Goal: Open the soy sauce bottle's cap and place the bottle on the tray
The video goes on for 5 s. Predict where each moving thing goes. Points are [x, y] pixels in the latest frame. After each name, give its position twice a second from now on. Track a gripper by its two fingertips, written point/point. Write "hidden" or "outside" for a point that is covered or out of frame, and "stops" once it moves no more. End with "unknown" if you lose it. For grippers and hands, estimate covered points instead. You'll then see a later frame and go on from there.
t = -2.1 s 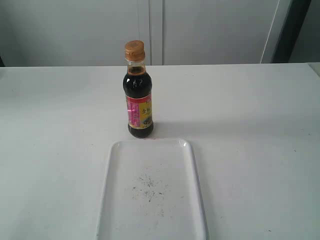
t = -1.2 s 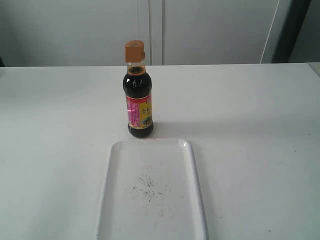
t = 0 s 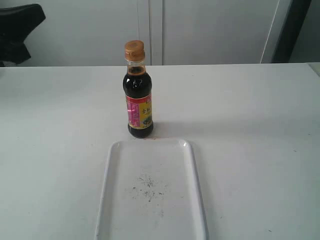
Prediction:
robot's left gripper: [42, 7]/[44, 8] [90, 12]/[112, 24] [119, 21]/[145, 32] [133, 35]/[158, 47] [137, 60]/[161, 73] [138, 75]/[161, 88] [139, 81]/[159, 93] [142, 82]/[158, 92] stops

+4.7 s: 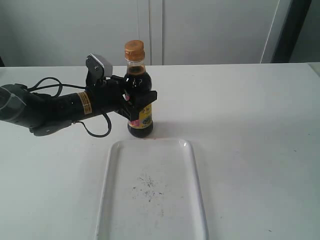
robot's right gripper: outside outside outside outside outside outside [167, 25]/[167, 25] [150, 44]/[150, 44] [147, 47]/[147, 47] [141, 47]/[141, 47] [126, 22]/[126, 22]

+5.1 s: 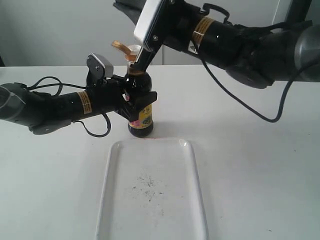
soy sauce bottle with orange flip cap: [138, 91] [138, 91] [138, 91] [138, 91] [138, 91] [131, 80] [126, 75] [135, 83] [157, 100] [154, 120] [153, 129]
robot's left gripper: [143, 83]/[158, 95] [143, 83]/[158, 95] [142, 84]/[158, 96] [142, 84]/[158, 96] [141, 83]/[157, 95] [137, 65]/[154, 80] [133, 60]/[150, 79] [136, 70]/[154, 89] [172, 86]/[189, 111] [160, 110]/[177, 134] [159, 116]/[176, 140]
robot's right gripper: [117, 2]/[117, 2] outside [176, 26]/[176, 26] [239, 35]/[239, 35] [276, 84]/[276, 84] [277, 82]/[277, 82] [272, 83]/[272, 83] [267, 86]/[267, 86] [267, 85]/[267, 85] [264, 93]/[264, 93] [264, 92]/[264, 92]

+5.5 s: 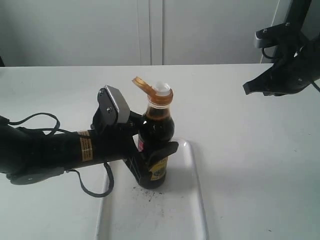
soy sauce bottle with orange flip cap: [154, 136] [153, 136] [151, 136] [148, 137] stops
robot's left gripper: [162, 123]/[180, 146] [162, 124]/[179, 147] [162, 125]/[179, 148] [160, 122]/[183, 156] [155, 105]/[180, 143] [146, 65]/[176, 109] [123, 31]/[161, 63] [103, 21]/[105, 22] [44, 28]/[46, 28] outside outside
robot's right gripper: [264, 92]/[264, 92] [264, 92]/[264, 92] [264, 93]/[264, 93] [264, 93]/[264, 93] [264, 93]/[264, 93] [264, 94]/[264, 94] [264, 94]/[264, 94] [264, 93]/[264, 93] [266, 86]/[266, 86] [273, 113]/[273, 113] [300, 100]/[300, 100]

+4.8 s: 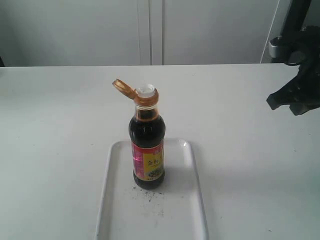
robot's right gripper: [294, 111]/[294, 111] [301, 77]/[302, 77] [319, 55]/[319, 55] outside stops

